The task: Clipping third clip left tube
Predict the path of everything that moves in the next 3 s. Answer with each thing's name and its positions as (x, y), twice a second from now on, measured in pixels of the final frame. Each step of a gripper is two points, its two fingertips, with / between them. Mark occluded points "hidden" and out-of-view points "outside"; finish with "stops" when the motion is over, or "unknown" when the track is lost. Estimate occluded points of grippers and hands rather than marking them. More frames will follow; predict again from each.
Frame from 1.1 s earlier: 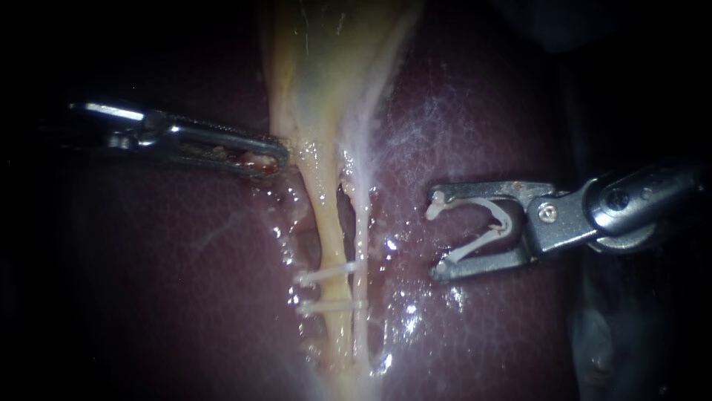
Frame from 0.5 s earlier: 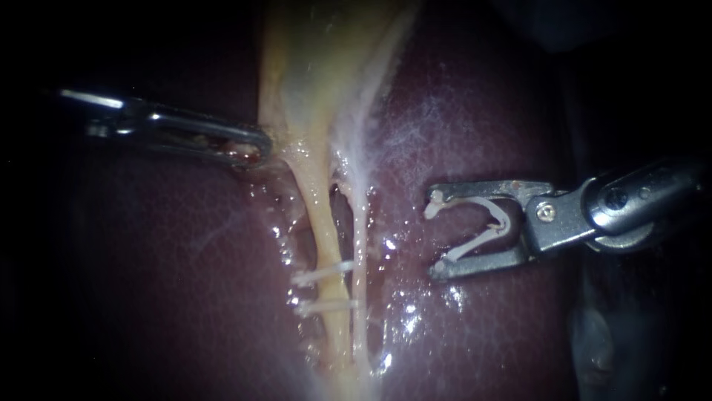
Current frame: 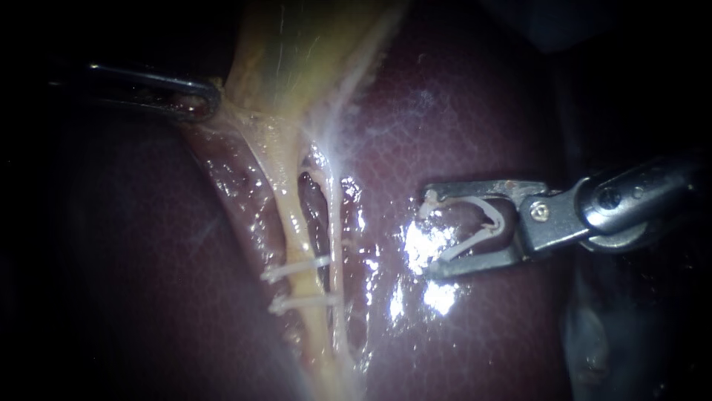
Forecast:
white surgical clip: (465, 228) (424, 221) (374, 227) (355, 231) (328, 232) (297, 226) (293, 209)
left gripper: (219, 92)/(212, 113) (229, 104)/(222, 124) (230, 106)/(224, 126) (231, 107)/(225, 128) (234, 109)/(227, 130) stops
right gripper: (422, 192)/(426, 275) (385, 185)/(379, 262) (338, 202)/(328, 265) (324, 213)/(315, 264) (303, 216)/(290, 261) (260, 208)/(259, 248) (254, 194)/(255, 228)

